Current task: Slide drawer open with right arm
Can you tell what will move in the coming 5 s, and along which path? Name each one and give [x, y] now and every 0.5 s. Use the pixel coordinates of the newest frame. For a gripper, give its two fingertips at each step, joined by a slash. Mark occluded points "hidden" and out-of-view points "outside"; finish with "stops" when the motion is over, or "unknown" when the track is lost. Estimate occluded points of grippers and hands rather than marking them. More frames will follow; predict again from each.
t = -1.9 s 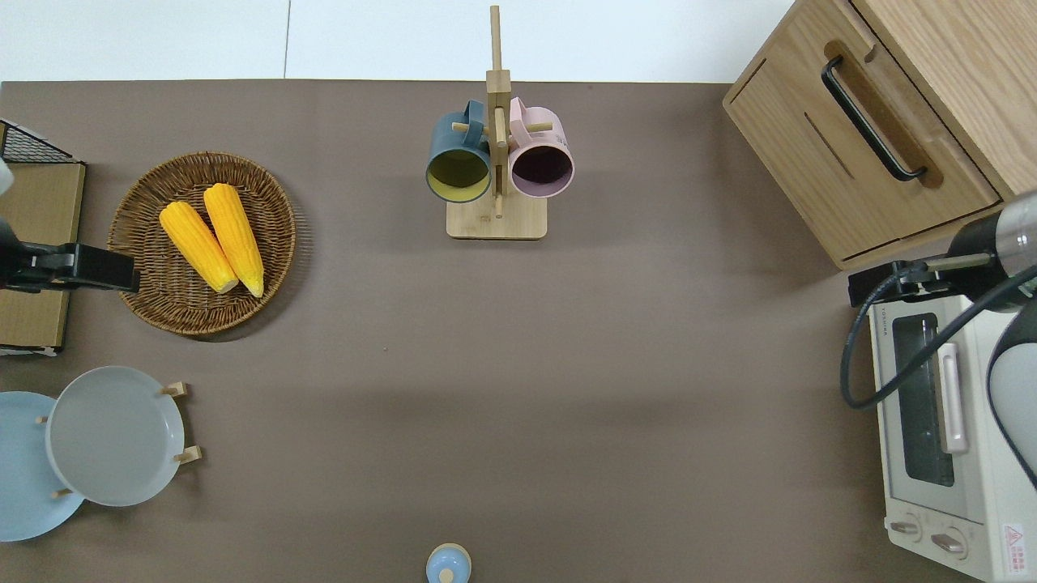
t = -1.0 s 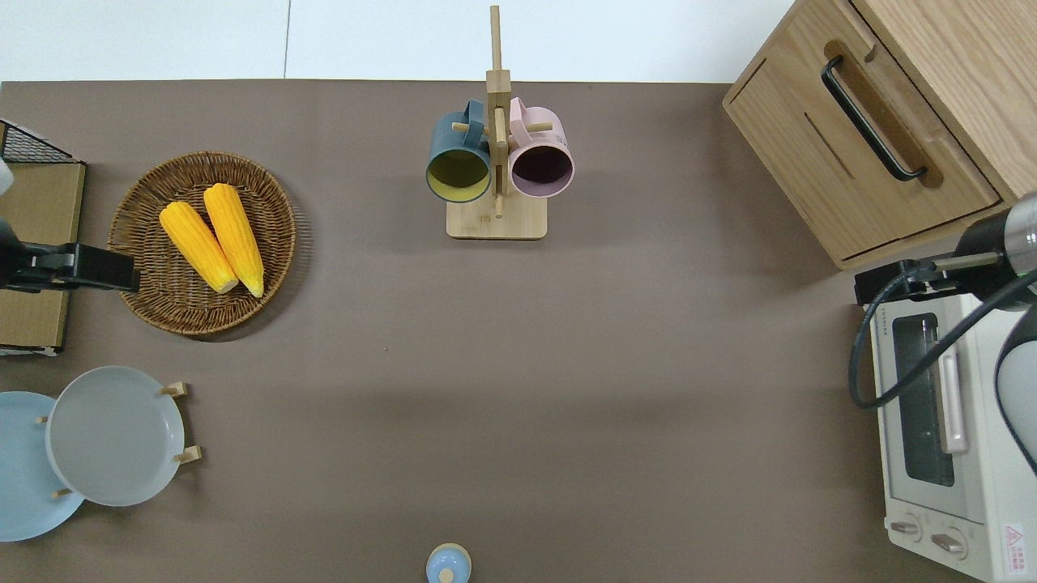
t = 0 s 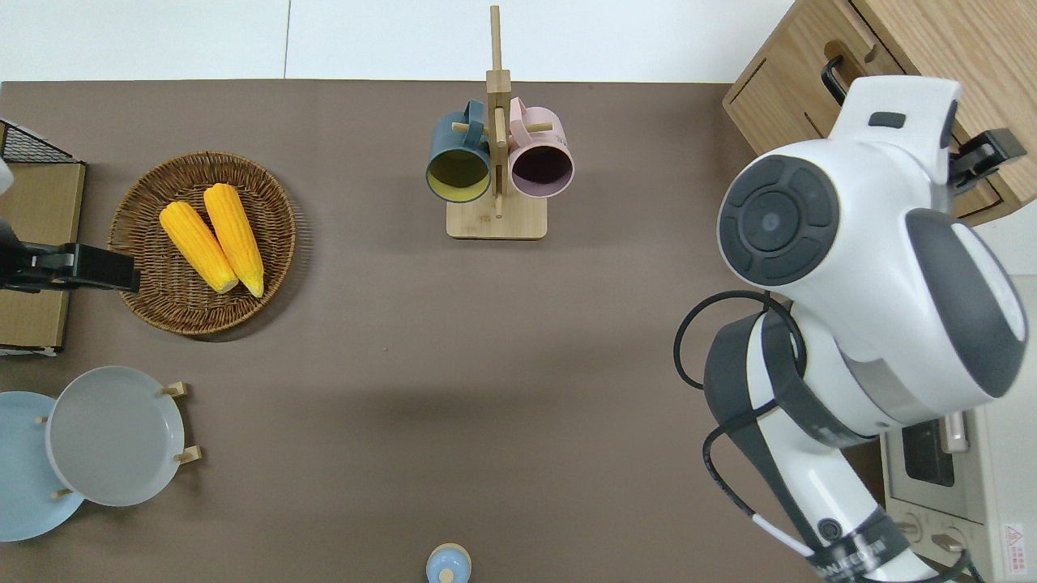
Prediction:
wooden drawer with black handle: [977, 63] [977, 63] [977, 63] [977, 63] [977, 63] [977, 63] [977, 63] [974, 65] [932, 89] [911, 102] [866, 130]
small green carton: hidden hidden hidden hidden hidden hidden hidden hidden [908, 128] [888, 140] [845, 167]
right gripper: [1018, 141]/[998, 152] [934, 101]/[921, 113] [898, 92]/[886, 105] [893, 94]/[882, 107] [889, 96]/[878, 109] [888, 97]/[877, 110] [885, 100]/[877, 111] [873, 109]/[870, 115] [829, 133]/[825, 139] [806, 146]/[803, 153] [757, 175]/[756, 182]

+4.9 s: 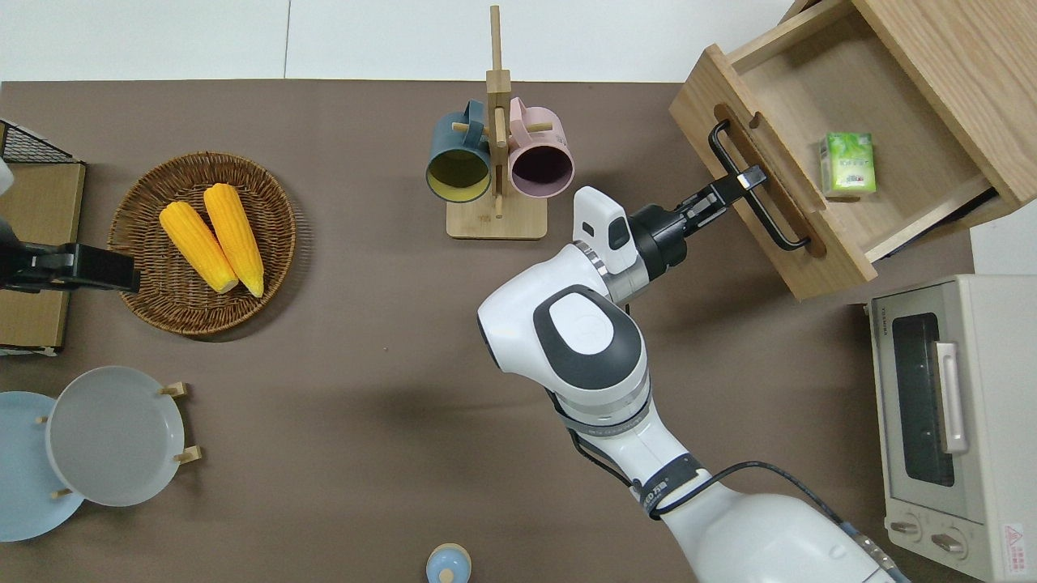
wooden drawer with black handle: [868, 128] [849, 140] [826, 154] [809, 165] [799, 172] stops
small green carton: [847, 165] [830, 176] [807, 189] [792, 200] [783, 206] [783, 206] [783, 206] [783, 206] [783, 206] [783, 206] hidden
right gripper: [760, 173]/[758, 180] [740, 187]/[739, 194] [715, 202]/[713, 209] [696, 214]/[696, 220] [686, 219]/[685, 226] [687, 216]/[684, 226] [689, 214]/[684, 225] [677, 219]/[672, 230] [667, 243]/[661, 254] [717, 269]/[707, 281] [700, 275]/[696, 288]

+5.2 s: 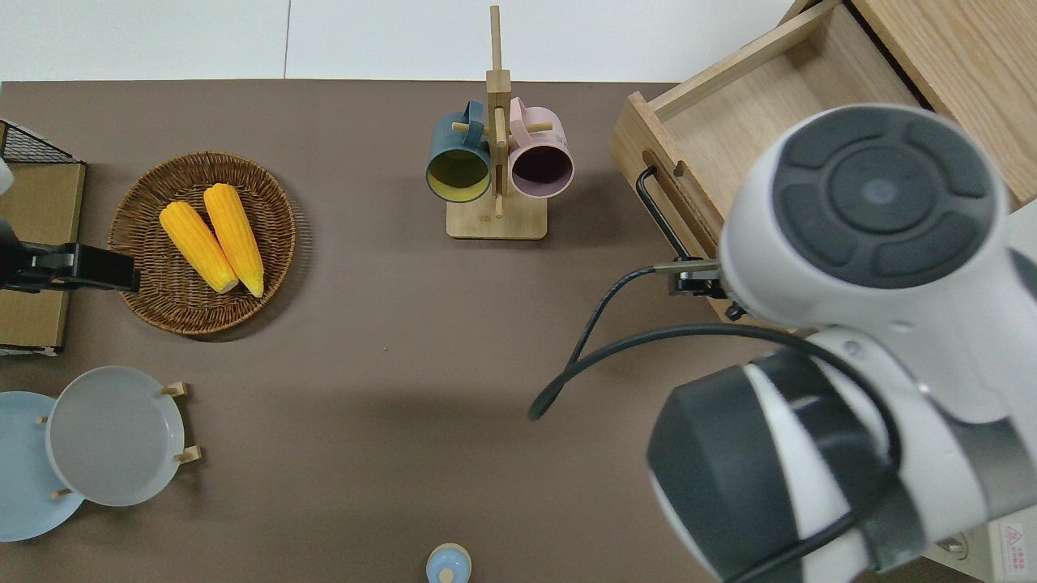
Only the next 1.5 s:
right gripper: [672, 272]/[672, 287] [791, 253]/[789, 269] [819, 252]/[817, 269] [831, 249]/[830, 266]

